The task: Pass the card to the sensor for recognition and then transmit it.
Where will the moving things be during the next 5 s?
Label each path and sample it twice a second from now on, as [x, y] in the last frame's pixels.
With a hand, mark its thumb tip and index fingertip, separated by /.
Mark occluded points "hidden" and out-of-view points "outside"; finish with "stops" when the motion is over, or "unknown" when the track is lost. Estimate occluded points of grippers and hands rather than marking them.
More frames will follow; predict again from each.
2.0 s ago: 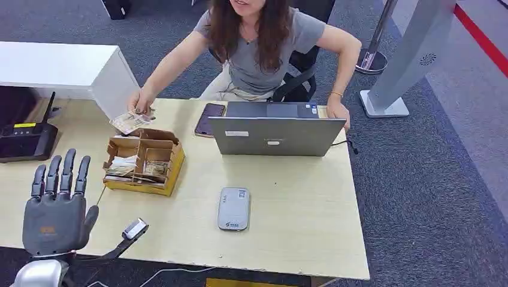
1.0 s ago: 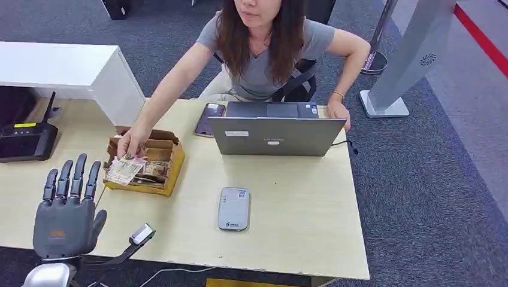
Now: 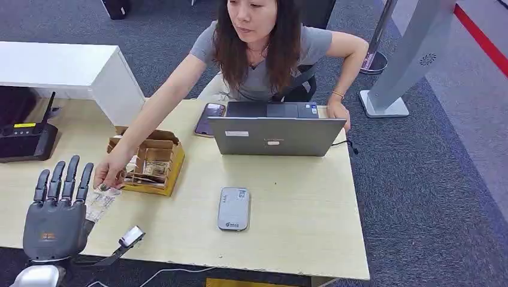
pale printed card: [100, 203] [103, 197] [100, 189] [95, 186] [89, 182] [104, 186] [119, 163] [157, 169] [169, 168] [174, 174] [177, 180]
robot hand: [92, 217]/[90, 164] [98, 208]/[102, 175] [90, 196]/[90, 189] [86, 196]/[84, 189] [81, 191]/[80, 185] [96, 194]/[98, 188] [106, 172]/[110, 166] [143, 181]/[146, 174] [157, 180]/[159, 173] [162, 185]/[163, 179] [167, 189]/[167, 183]
human hand on the left: [105, 187]/[96, 188] [107, 183]/[97, 182] [102, 176]/[92, 180] [181, 110]/[175, 113] [177, 121]/[173, 125] stops

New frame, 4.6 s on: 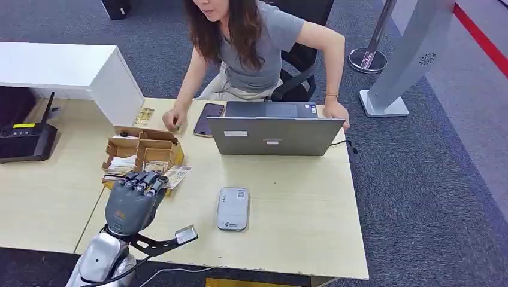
pale printed card: [175, 176] [177, 182] [190, 186] [204, 189] [217, 193] [225, 201] [224, 205] [225, 206] [206, 174] [203, 134] [192, 119]
robot hand: [163, 186]/[164, 180] [167, 190]/[168, 184] [181, 193]/[183, 187] [195, 196]/[197, 190] [209, 199]/[211, 193] [216, 206]/[219, 201] [214, 209]/[218, 205] [215, 211]/[218, 206] [198, 181]/[200, 174] [191, 145]/[195, 138] [178, 130]/[183, 123]
human hand on the left: [177, 124]/[173, 129] [177, 124]/[173, 129] [178, 125]/[174, 130] [178, 126]/[174, 130] [179, 126]/[175, 131] [179, 127]/[175, 132] [179, 127]/[175, 132] [179, 127]/[175, 132] [179, 127]/[175, 132] [174, 115]/[169, 120] [173, 102]/[165, 109]

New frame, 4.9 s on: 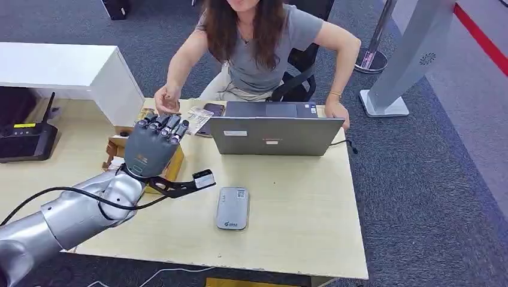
pale printed card: [195, 120] [178, 114] [166, 110] [165, 95] [168, 116] [166, 117] [158, 118] stops
robot hand: [182, 131]/[187, 124] [163, 127]/[168, 119] [152, 125]/[156, 115] [150, 124]/[155, 100] [136, 134]/[139, 105] [123, 190]/[133, 157] [106, 218]/[104, 180] [98, 219]/[67, 178] [93, 225]/[48, 183] [83, 226]/[39, 185] [69, 222]/[29, 181]
human hand on the left: [175, 102]/[167, 109] [165, 101]/[157, 107] [160, 101]/[151, 105] [161, 89]/[153, 91] [164, 106]/[158, 109] [171, 112]/[164, 116] [165, 113]/[158, 116] [189, 120]/[181, 127] [200, 120]/[192, 128] stops

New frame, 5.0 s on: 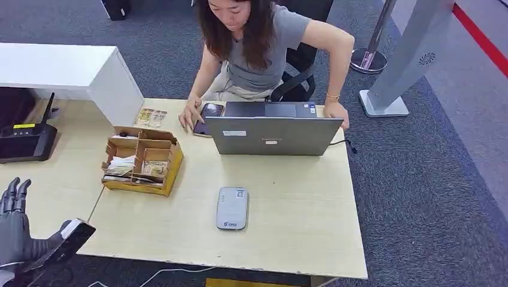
robot hand: [69, 222]/[29, 181] [79, 213]/[56, 171] [89, 205]/[83, 161] [95, 205]/[94, 160] [101, 208]/[101, 163] [108, 205]/[111, 161] [121, 195]/[124, 153] [137, 192]/[140, 150] [144, 189]/[147, 155] [145, 184]/[147, 161] [146, 179]/[148, 167]

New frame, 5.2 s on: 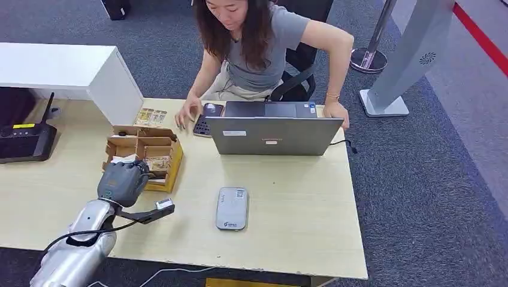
yellow printed card: [148, 174] [146, 160] [138, 121] [127, 101] [118, 93] [109, 85] [132, 99] [177, 127] [183, 117] [187, 120] [187, 120]
robot hand: [147, 177]/[148, 169] [146, 162]/[146, 155] [138, 125]/[138, 116] [125, 105]/[126, 96] [113, 98]/[115, 87] [101, 91]/[104, 77] [98, 95]/[102, 70] [101, 106]/[106, 63] [110, 128]/[104, 89] [98, 143]/[67, 103] [94, 158]/[35, 113]
human hand on the left: [194, 119]/[184, 128] [197, 121]/[186, 130] [193, 114]/[187, 122] [167, 95]/[168, 100] [141, 89]/[140, 93] [116, 83]/[111, 87] [133, 96]/[128, 101] [179, 124]/[174, 128] [183, 108]/[175, 109] [189, 111]/[179, 112] [199, 103]/[198, 110]

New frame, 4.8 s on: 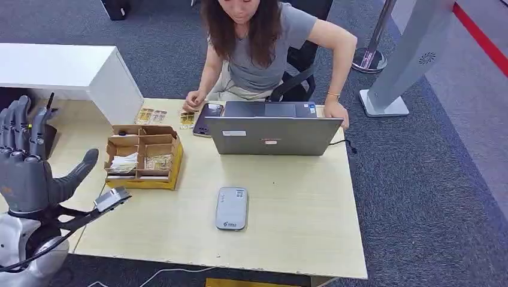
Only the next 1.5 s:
robot hand: [94, 151]/[47, 109] [94, 170]/[17, 118] [81, 173]/[7, 130] [79, 174]/[7, 138]
human hand on the left: [197, 104]/[194, 110] [202, 101]/[203, 109] [203, 101]/[206, 109] [204, 101]/[198, 109]

